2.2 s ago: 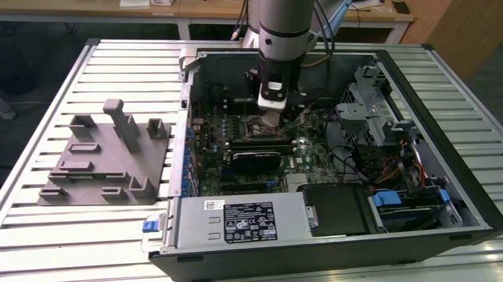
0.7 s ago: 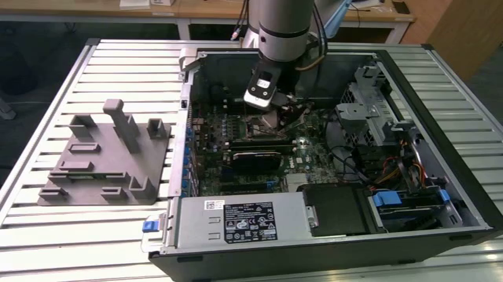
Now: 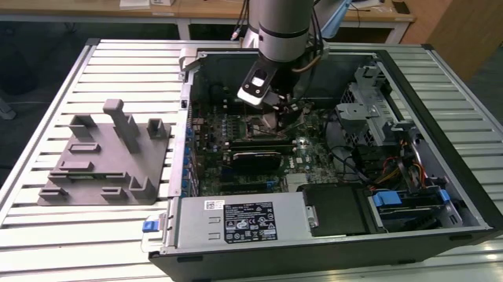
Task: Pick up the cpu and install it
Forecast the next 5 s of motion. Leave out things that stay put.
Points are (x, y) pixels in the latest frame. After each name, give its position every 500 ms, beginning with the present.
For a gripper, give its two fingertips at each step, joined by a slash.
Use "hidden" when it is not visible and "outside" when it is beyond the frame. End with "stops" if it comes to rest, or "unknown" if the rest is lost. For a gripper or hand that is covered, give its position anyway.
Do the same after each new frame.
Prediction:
gripper: (278, 133)/(269, 119) (277, 134)/(269, 119) (277, 135)/(270, 120) (276, 135)/(271, 120) (275, 135)/(271, 120) (273, 133)/(269, 118) (272, 133)/(268, 118) (270, 134)/(267, 119) stops

